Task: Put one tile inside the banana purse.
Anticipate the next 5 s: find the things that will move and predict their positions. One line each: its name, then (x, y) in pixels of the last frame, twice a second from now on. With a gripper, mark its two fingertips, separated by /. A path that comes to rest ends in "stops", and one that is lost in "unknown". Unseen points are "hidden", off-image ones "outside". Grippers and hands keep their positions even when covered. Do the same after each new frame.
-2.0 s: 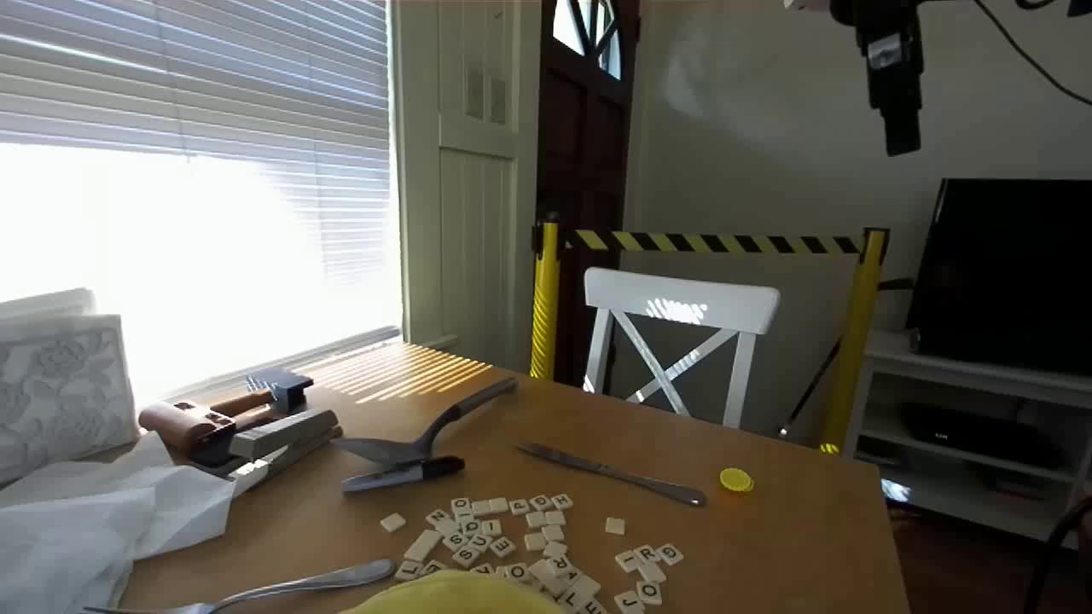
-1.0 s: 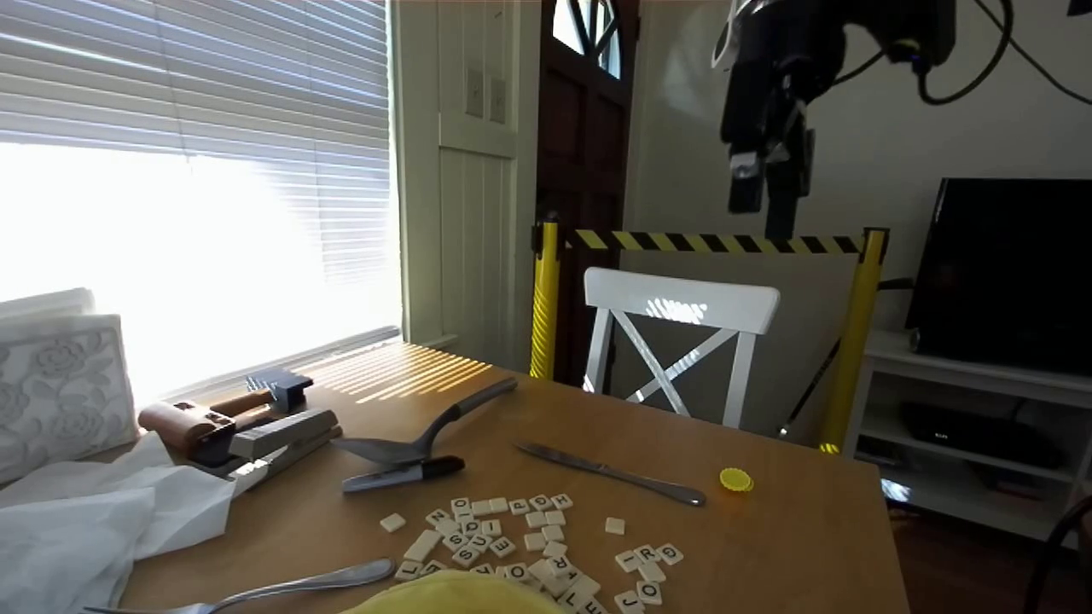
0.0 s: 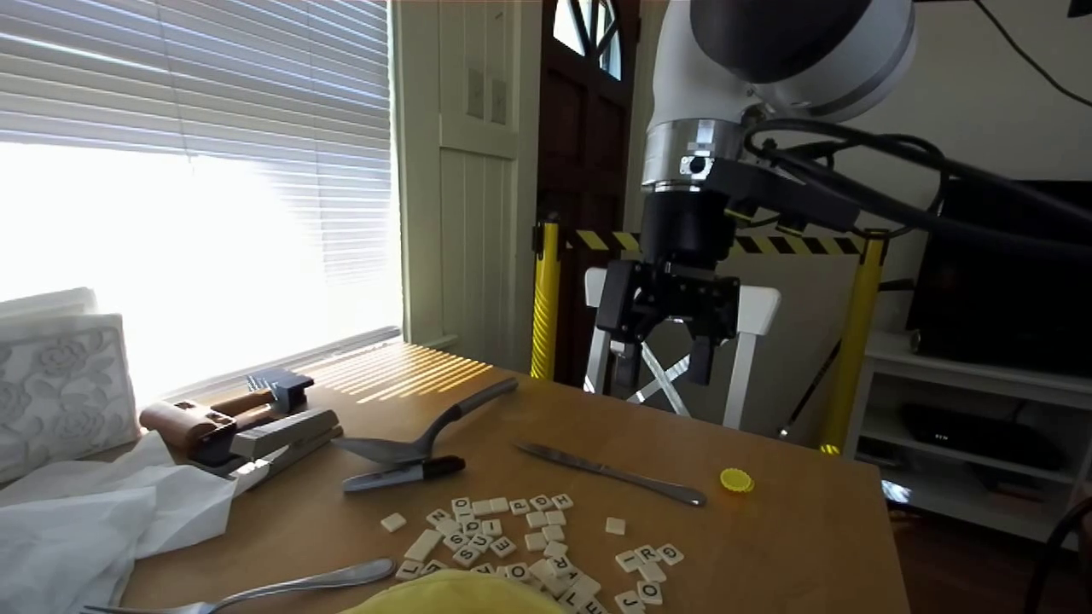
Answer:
gripper: (697, 385)/(630, 388) (687, 403)/(617, 409) (643, 465)/(568, 477) (611, 513)/(533, 531) (581, 550)/(536, 562) (560, 561)/(543, 566) (574, 560)/(537, 573) (576, 545)/(541, 557) (587, 542)/(550, 554) (596, 546)/(562, 557) (601, 551)/(567, 563)

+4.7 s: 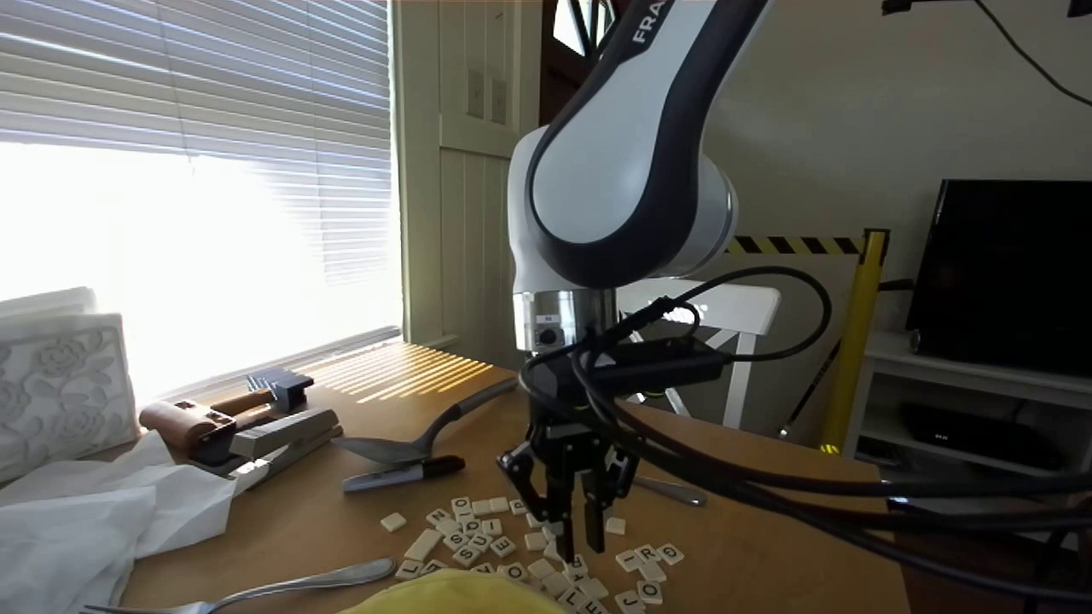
cream letter tile: (575, 565) (575, 565) (575, 565) (575, 565) (575, 565) (572, 563) (530, 522) (491, 509) (510, 551) (540, 583) (549, 608)
gripper: (597, 550)/(569, 559) (601, 550)/(558, 564) (596, 552)/(553, 565) (594, 557)/(552, 571) (591, 565)/(556, 577) (582, 568)/(562, 575) (549, 521)/(529, 526) (474, 499)/(450, 504) (530, 553)/(507, 563) (550, 586)/(527, 598) (560, 612)/outside

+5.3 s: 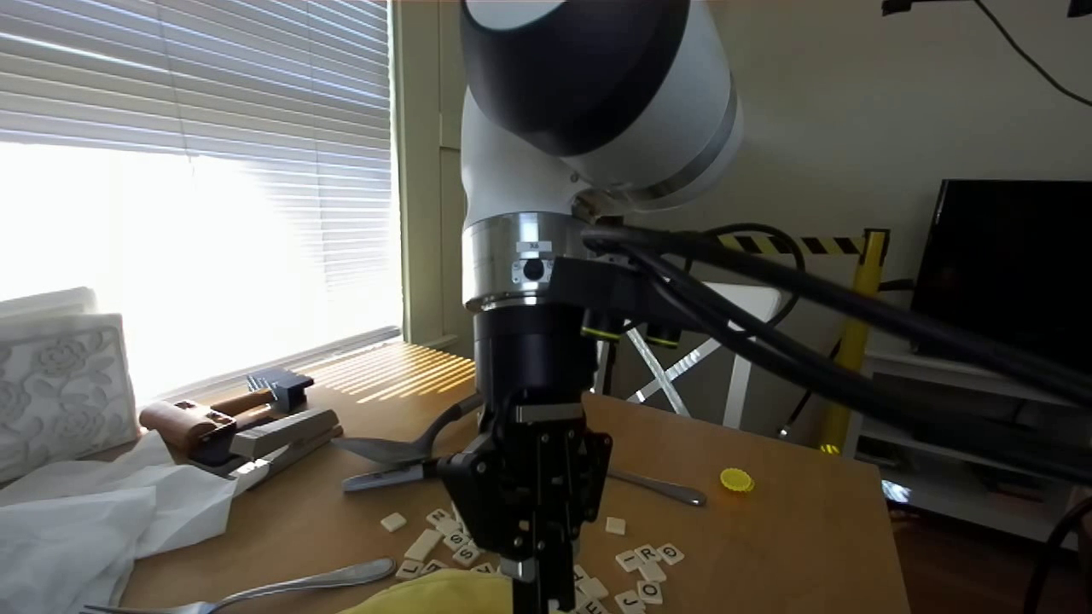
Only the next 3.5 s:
gripper: (558, 608)/outside (558, 608)/outside (558, 608)/outside (558, 607)/outside outside outside outside (570, 590)/outside

